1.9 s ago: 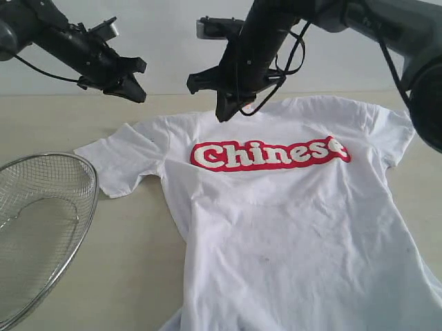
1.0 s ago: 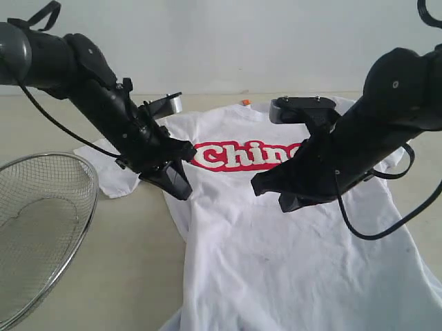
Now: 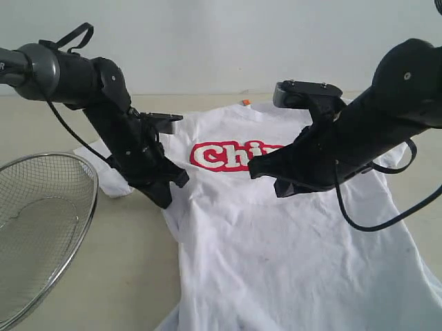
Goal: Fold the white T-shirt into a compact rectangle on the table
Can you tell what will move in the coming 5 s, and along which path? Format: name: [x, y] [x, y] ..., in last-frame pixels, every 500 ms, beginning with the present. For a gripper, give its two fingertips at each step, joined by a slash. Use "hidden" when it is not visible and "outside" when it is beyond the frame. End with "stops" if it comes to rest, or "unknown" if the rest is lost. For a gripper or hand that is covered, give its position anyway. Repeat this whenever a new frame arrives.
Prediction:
white T-shirt: [283, 217] [282, 217] [281, 218] [280, 218] [280, 218] [280, 218] [280, 218] [275, 219] [269, 221] stops
robot's left gripper: [164, 207]/[165, 207] [142, 189]/[144, 190] [153, 156]/[155, 157] [136, 323]/[138, 326] outside outside outside outside outside outside [137, 280]/[140, 282]
robot's right gripper: [275, 192]/[275, 192] [276, 194]/[276, 194] [289, 188]/[289, 188] [331, 250]/[331, 250] [331, 250]/[331, 250] [333, 258]/[333, 258] [333, 258]/[333, 258] [332, 257]/[333, 257] [332, 252]/[332, 252] [331, 249]/[331, 249] [376, 115]/[376, 116]

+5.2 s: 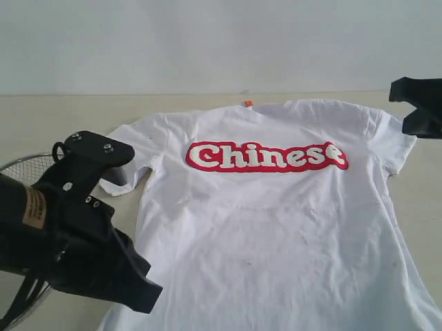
robot's left gripper: [142, 275]/[145, 277] [141, 269]/[143, 271] [116, 282]/[118, 284] [114, 282]/[117, 284] [123, 273]/[126, 275] [125, 275]/[128, 277] stops
robot's right gripper: [400, 128]/[410, 131] [392, 103]/[421, 122] [387, 121]/[409, 141] [385, 134]/[406, 154] [391, 151]/[413, 171] [384, 154]/[405, 174] [380, 150]/[398, 171] [393, 162]/[393, 162] [399, 160]/[399, 160] [391, 145]/[414, 169] [375, 142]/[394, 163]

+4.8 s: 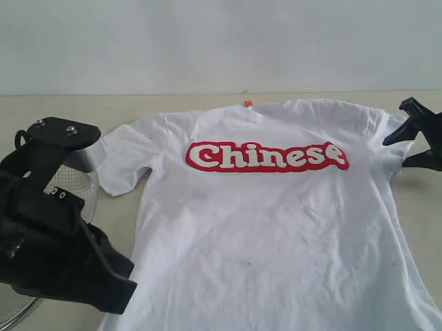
robot's right gripper: [382, 144]/[401, 165] [382, 151]/[389, 159] [387, 157]/[388, 157] [404, 159]/[405, 159] [399, 153]/[412, 164] [409, 138]/[433, 157] [409, 136]/[429, 155] [412, 147]/[413, 148] [410, 146]/[410, 146] [400, 124]/[400, 124] [386, 121]/[386, 121]

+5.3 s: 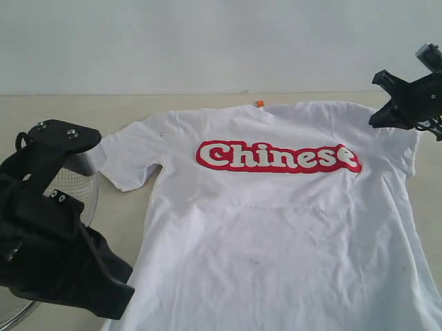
robot's left gripper: [124, 279]/[127, 281] [124, 279]/[127, 281] [123, 283]/[126, 285] [124, 285]/[127, 287] [127, 287]/[130, 289] [127, 287]/[130, 289] [127, 287]/[130, 289] [129, 284]/[132, 286] [202, 199]/[204, 200] [277, 112]/[279, 111] [314, 118]/[316, 117]
robot's right gripper: [370, 122]/[370, 123] [371, 110]/[375, 113] [403, 112]/[424, 128] [408, 117]/[430, 132] [407, 127]/[428, 140] [414, 136]/[414, 137] [413, 118]/[413, 118] [386, 110]/[386, 110] [393, 101]/[393, 101] [388, 101]/[388, 101] [384, 102]/[384, 102]

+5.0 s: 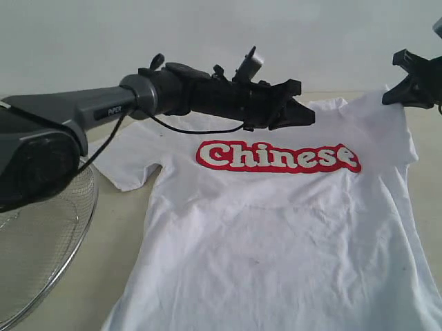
robot's left gripper: [316, 119]/[317, 118] [329, 123]/[330, 122] [334, 125]/[335, 124] [322, 112]/[324, 111] [309, 116]/[311, 115] [289, 109]/[290, 108] [289, 110]/[290, 109] stops
robot's right gripper: [384, 101]/[384, 101] [386, 81]/[386, 81] [363, 100]/[364, 100] [328, 122]/[335, 126] [325, 126]/[345, 138] [365, 138]/[387, 149] [352, 154]/[374, 165] [358, 155]/[367, 159] [358, 153]/[370, 159] [369, 154]/[381, 161] [374, 151]/[374, 152]

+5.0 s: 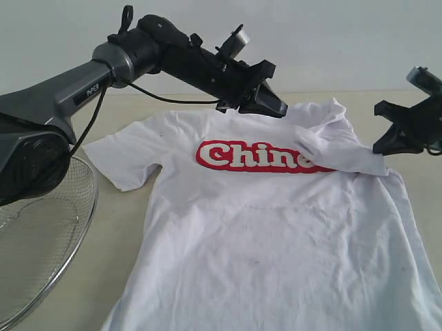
robot's right gripper: [374, 151]/[374, 152] [347, 146]/[347, 147] [319, 156]/[326, 161] [313, 143]/[331, 157] [337, 105]/[357, 111] [337, 105]/[354, 97] [328, 115]/[336, 99] [334, 124]/[339, 105] [332, 124]/[334, 116] [342, 112]/[342, 112] [348, 104]/[348, 104]

